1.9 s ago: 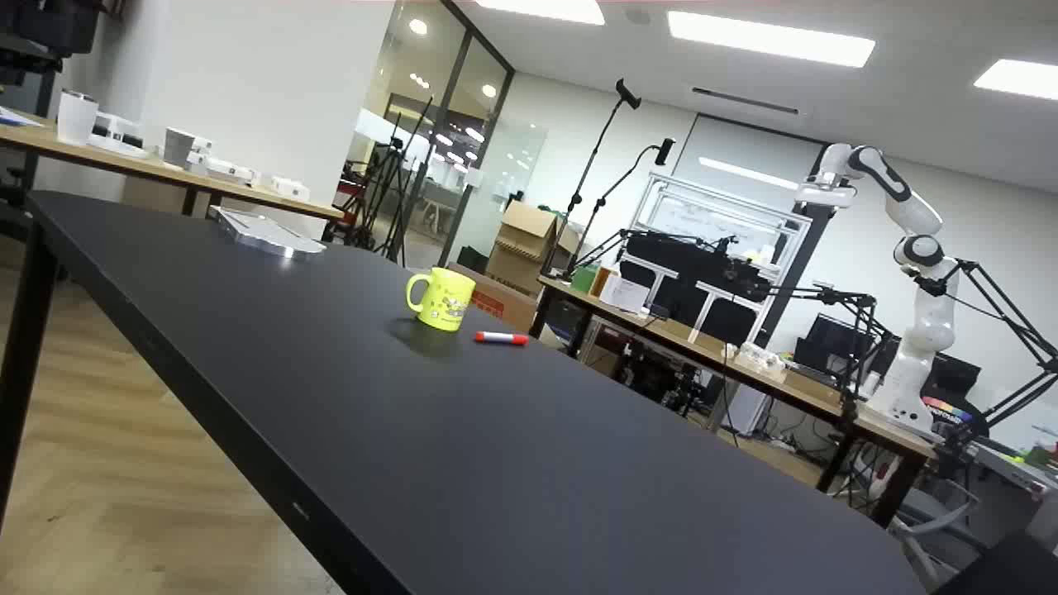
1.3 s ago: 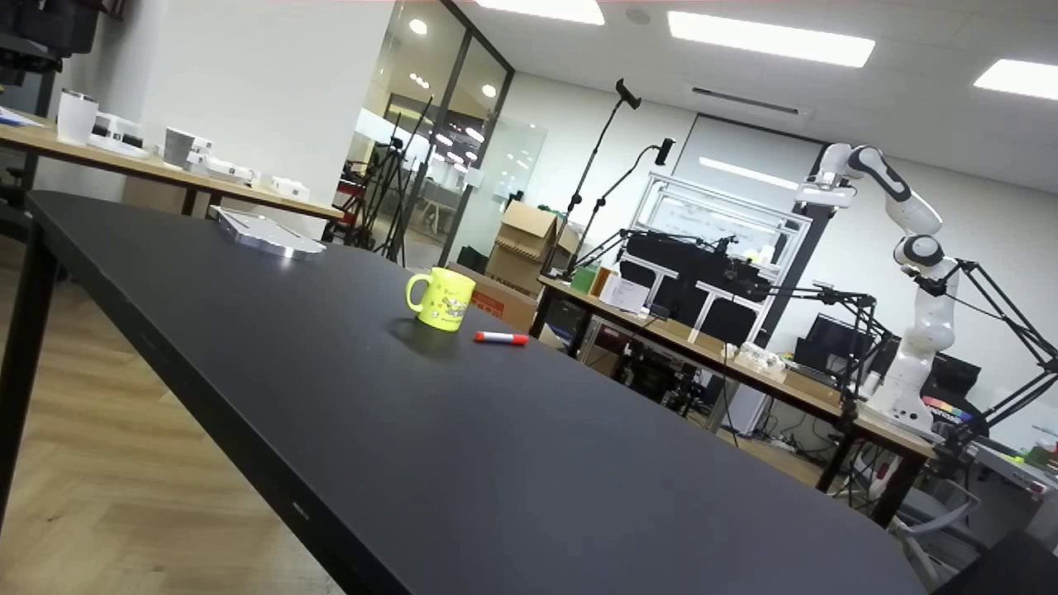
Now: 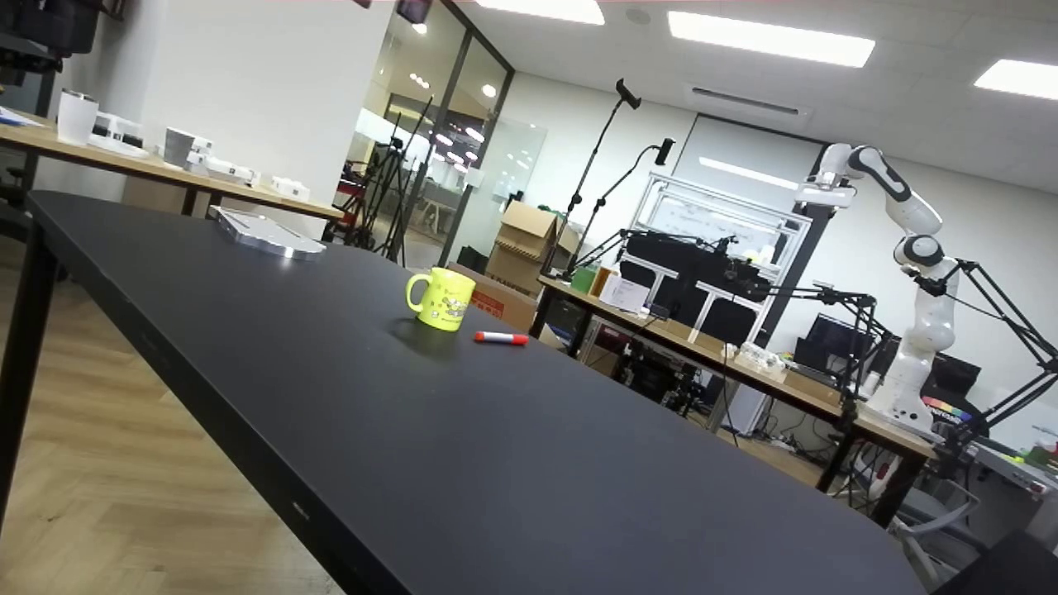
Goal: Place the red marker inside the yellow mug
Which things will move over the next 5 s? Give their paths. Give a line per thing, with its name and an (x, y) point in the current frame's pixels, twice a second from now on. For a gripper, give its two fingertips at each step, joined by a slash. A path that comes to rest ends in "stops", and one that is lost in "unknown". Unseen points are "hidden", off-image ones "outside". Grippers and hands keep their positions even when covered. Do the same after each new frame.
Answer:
gripper: (414, 21)/(364, 4) (572, 85)/(516, 77) (602, 107)/(547, 101) (609, 111)/(553, 104) (654, 191)/(604, 179) (626, 236)/(587, 221) (581, 231)/(548, 217) (579, 230)/(547, 217) (566, 251)/(536, 236) (540, 292)/(512, 273) (522, 322)/(496, 302)

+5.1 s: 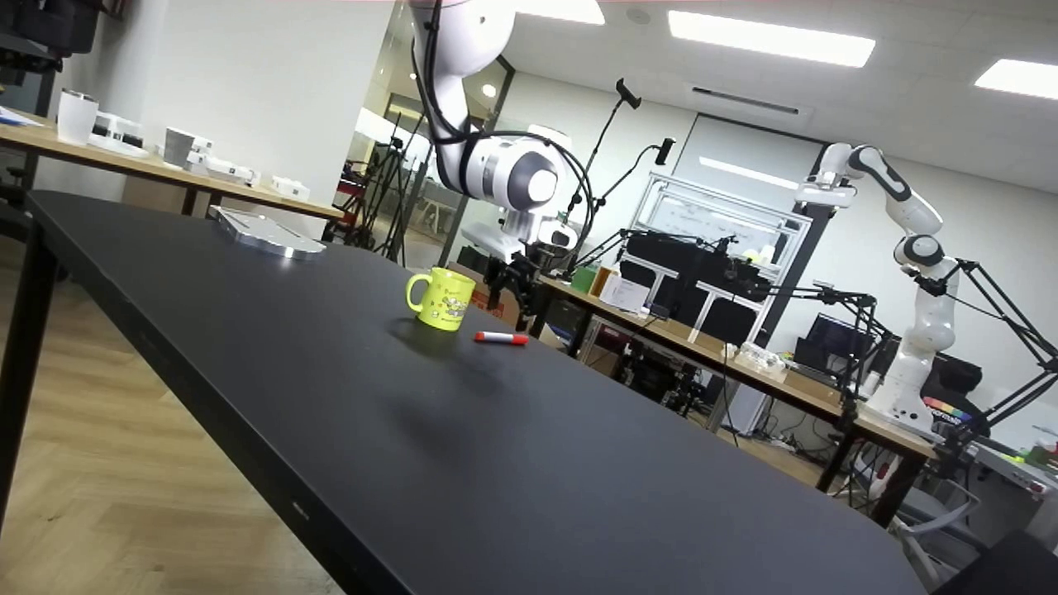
red marker: (501, 339) (501, 339) (504, 340) (526, 354) (543, 366) (547, 368) (547, 369) (549, 369) (554, 372) (552, 337) (540, 282)
gripper: (520, 329)/(493, 309) (510, 348)/(484, 328) (505, 352)/(489, 339) (495, 348)/(492, 346) (526, 331)/(519, 328) (573, 359)/(545, 346) (573, 378)/(538, 357) (553, 382)/(530, 366) (536, 375)/(532, 371) (522, 338)/(520, 334) (514, 263)/(513, 260)

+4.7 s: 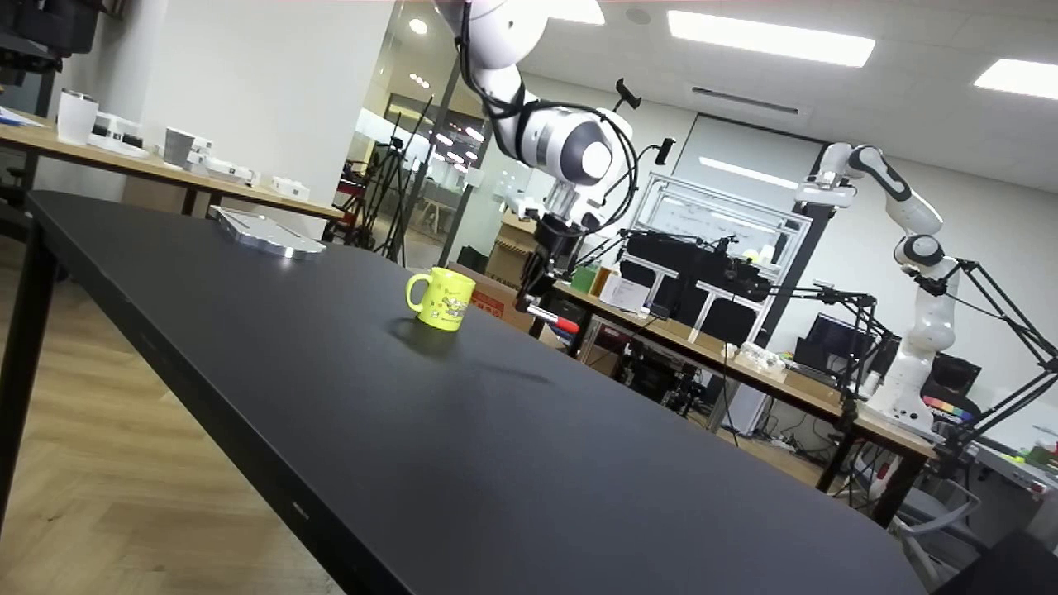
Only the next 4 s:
red marker: (549, 317) (535, 265) (497, 236) (464, 214) (460, 216) (457, 240) (450, 264) (448, 284) (448, 288)
gripper: (521, 311)/(519, 307) (507, 247)/(508, 244) (465, 216)/(468, 214) (446, 184)/(449, 182) (447, 187)/(451, 186) (445, 208)/(449, 208) (442, 233)/(447, 233) (433, 240)/(444, 240) (455, 196)/(474, 195)

